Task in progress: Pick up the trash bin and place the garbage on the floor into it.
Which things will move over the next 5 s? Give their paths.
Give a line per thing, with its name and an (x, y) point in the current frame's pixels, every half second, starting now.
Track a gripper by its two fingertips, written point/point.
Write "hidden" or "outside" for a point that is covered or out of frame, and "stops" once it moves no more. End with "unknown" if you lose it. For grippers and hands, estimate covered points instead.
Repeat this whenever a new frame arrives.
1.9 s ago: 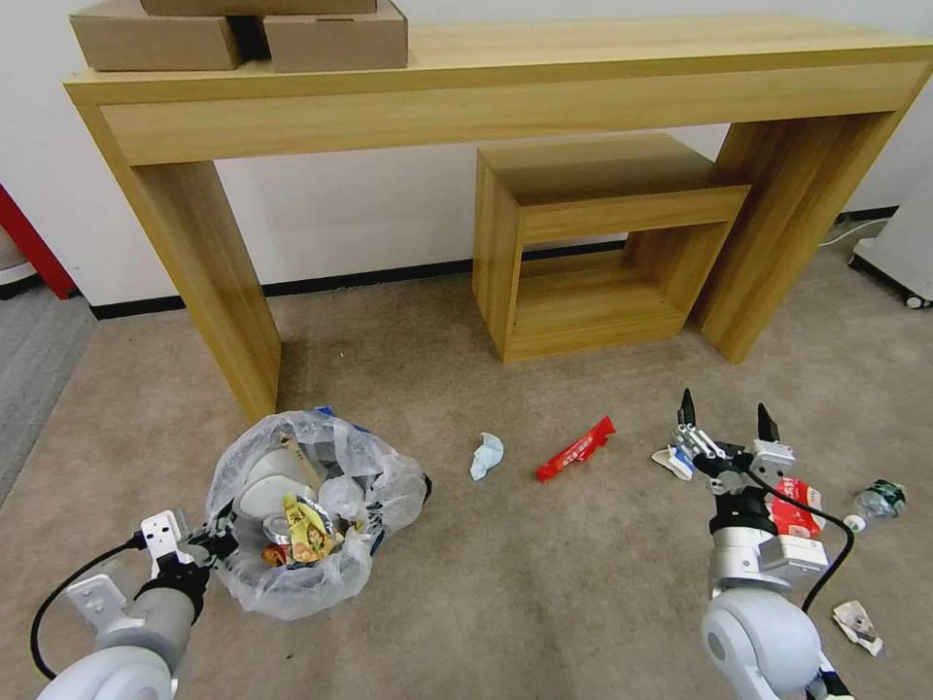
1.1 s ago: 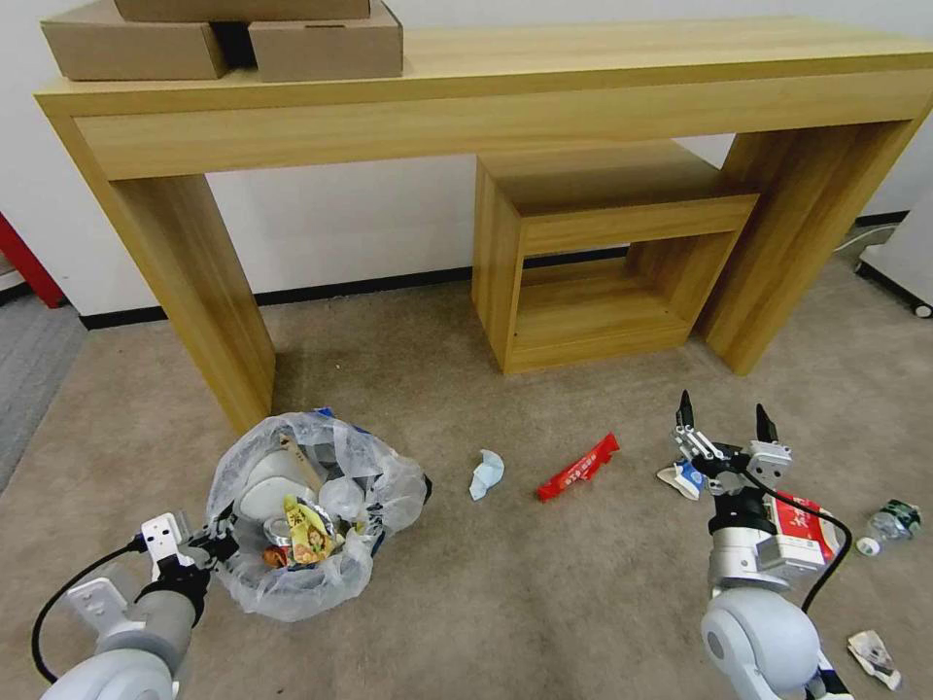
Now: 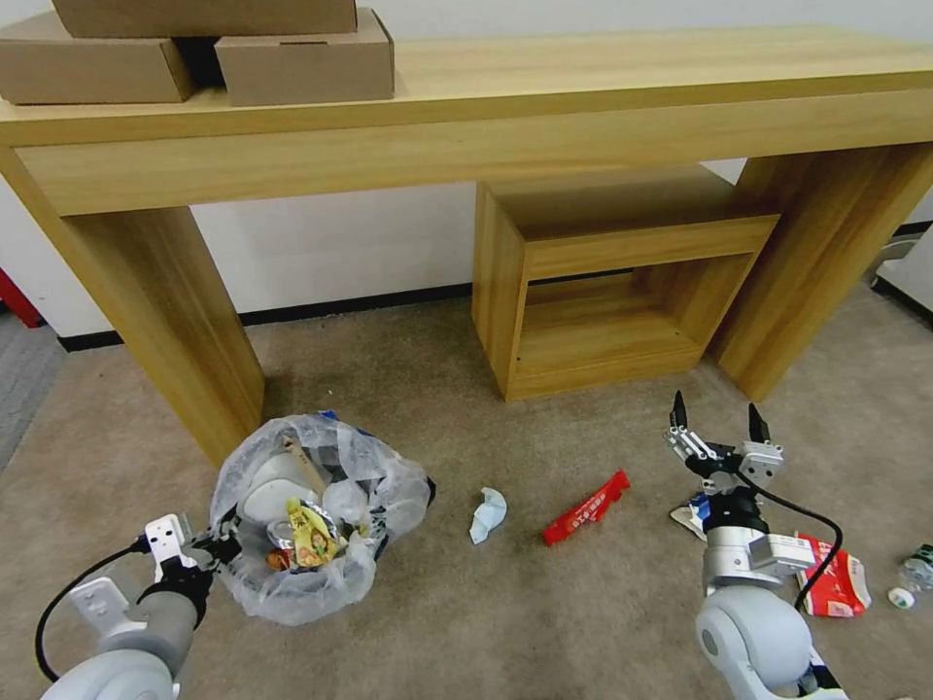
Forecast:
trash bin with plastic liner: (319, 516) (336, 534) (332, 537) (331, 537) (330, 538) stops
long red wrapper: (586, 509) (588, 516) (589, 519) (589, 519) (589, 519) (589, 519) (589, 519) (589, 519) (589, 500) (588, 453) (588, 405)
robot's left gripper: (241, 510)/(241, 510) (258, 521)/(258, 521) (254, 523)/(254, 523) (254, 525)/(254, 525) (251, 528)/(251, 528) (250, 530)/(250, 530) (243, 535)/(243, 535) (242, 538)/(242, 538) (241, 542)/(242, 542) (246, 541)/(246, 541) (246, 536)/(247, 536)
robot's right gripper: (754, 408)/(681, 394) (751, 400)/(678, 390) (744, 399)/(673, 389) (737, 418)/(671, 398) (682, 462)/(627, 436) (655, 480)/(602, 453) (638, 523)/(593, 490) (623, 532)/(580, 502) (607, 524)/(583, 508) (599, 521)/(597, 519) (585, 391)/(585, 391)

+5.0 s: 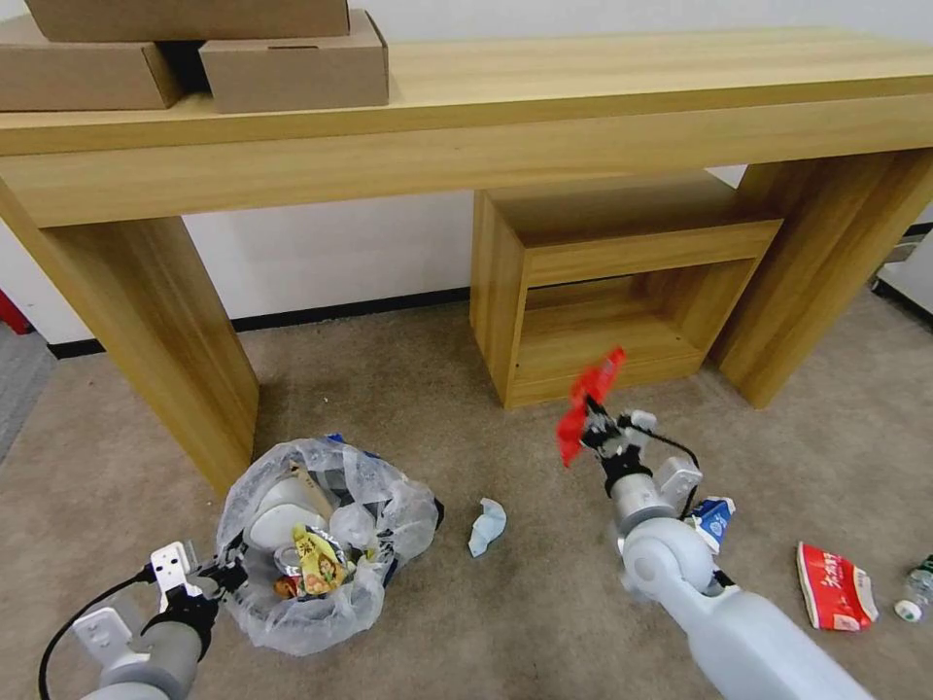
long red wrapper: (588, 405) (472, 429) (356, 452) (309, 486) (308, 506) (309, 500) (308, 499) (306, 497) (301, 499) stops
robot's right gripper: (585, 391)/(585, 391) (449, 353)/(449, 353) (349, 449)/(349, 449) (307, 486)/(307, 487) (310, 506)/(309, 506) (325, 483)/(300, 513) (346, 453)/(297, 506) (403, 348)/(351, 388) (496, 267)/(444, 286) (559, 368)/(516, 349) (546, 474)/(498, 458)

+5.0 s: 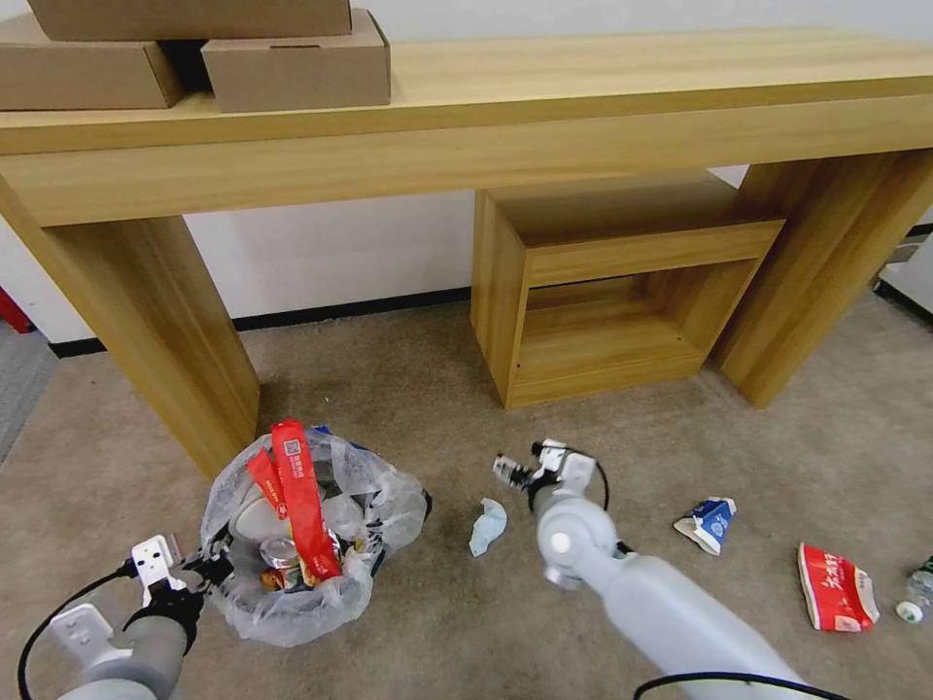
trash bin with plastic liner: (311, 534) (313, 528) (317, 525) (320, 524) (321, 524) (323, 522) stops
robot's left gripper: (231, 528)/(232, 528) (235, 522)/(236, 522) (239, 520)/(239, 519) (240, 520)/(240, 520) (244, 520)/(244, 520) (246, 519)/(247, 519) stops
robot's right gripper: (546, 474)/(498, 458) (533, 511)/(485, 501) (516, 516)/(469, 512) (512, 526)/(474, 525) (485, 524)/(477, 524) (474, 516)/(474, 516) (484, 500)/(484, 500) (478, 508)/(456, 512) (497, 511)/(452, 521) (485, 510)/(456, 517) (477, 512)/(473, 513)

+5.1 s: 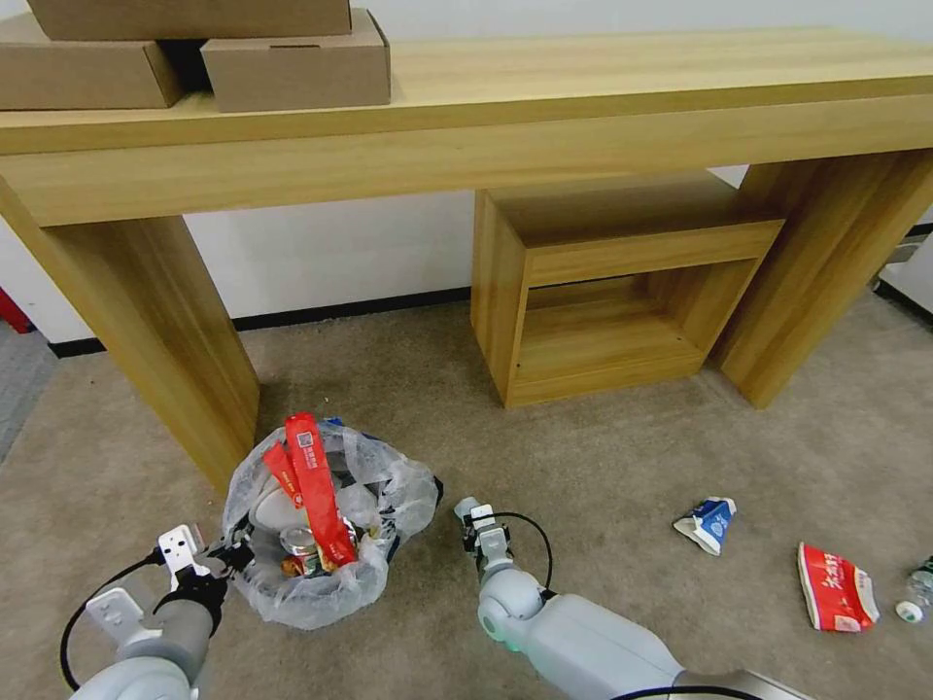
long red wrapper: (311, 489) (310, 488) (309, 489) (308, 487) (308, 492) (308, 497) (315, 501) (322, 504) (329, 499) stops
light blue face mask: (472, 521) (479, 503) (486, 439) (417, 383) (359, 447) (300, 510) (314, 509) (327, 508) (325, 512) (319, 526) (321, 526)
robot's right gripper: (478, 513)/(477, 513) (484, 496)/(484, 496) (499, 421)/(499, 421) (425, 368)/(425, 368) (341, 457)/(341, 457) (316, 498)/(316, 498) (327, 496)/(326, 496) (333, 506)/(332, 506) (364, 487)/(334, 500) (379, 485)/(316, 518) (362, 493)/(301, 531)

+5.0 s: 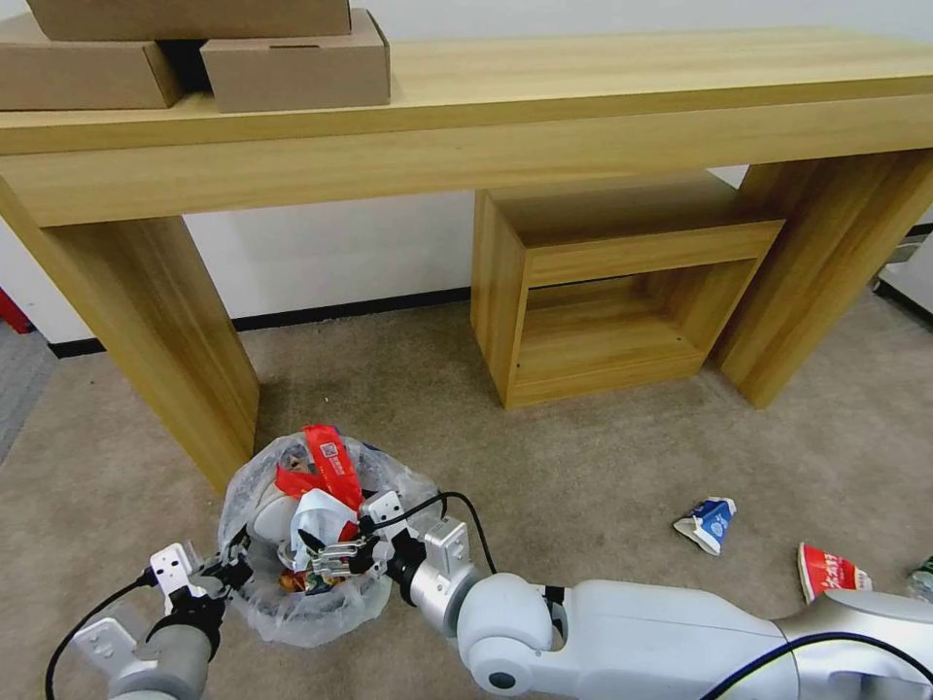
light blue face mask: (321, 526) (311, 541) (313, 535) (310, 534) (300, 543) (290, 553) stops
robot's right gripper: (362, 493)/(301, 531) (357, 487)/(297, 527) (360, 478)/(302, 518) (364, 464)/(307, 503) (364, 486)/(307, 524) (365, 508)/(302, 531) (370, 499)/(305, 514) (375, 451)/(317, 476) (425, 380)/(368, 394) (551, 322)/(497, 319) (718, 303)/(651, 299)

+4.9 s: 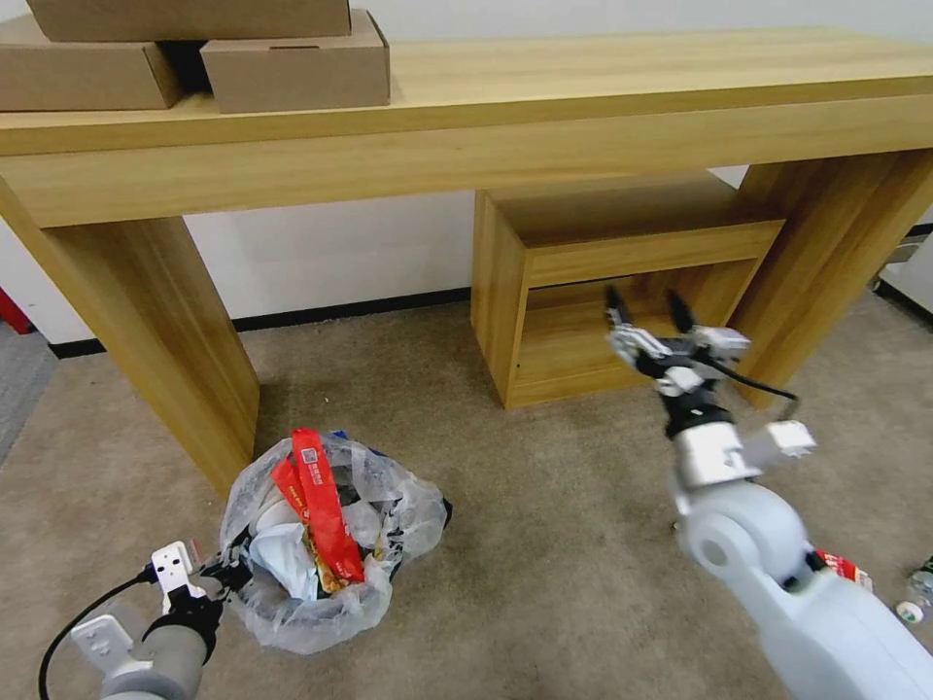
robot's right gripper: (684, 295)/(622, 289) (756, 366)/(682, 356) (759, 380)/(685, 367) (743, 386)/(672, 373) (739, 390)/(669, 377) (737, 390)/(667, 377) (730, 389)/(661, 377) (725, 387)/(657, 376) (722, 389)/(654, 379) stops

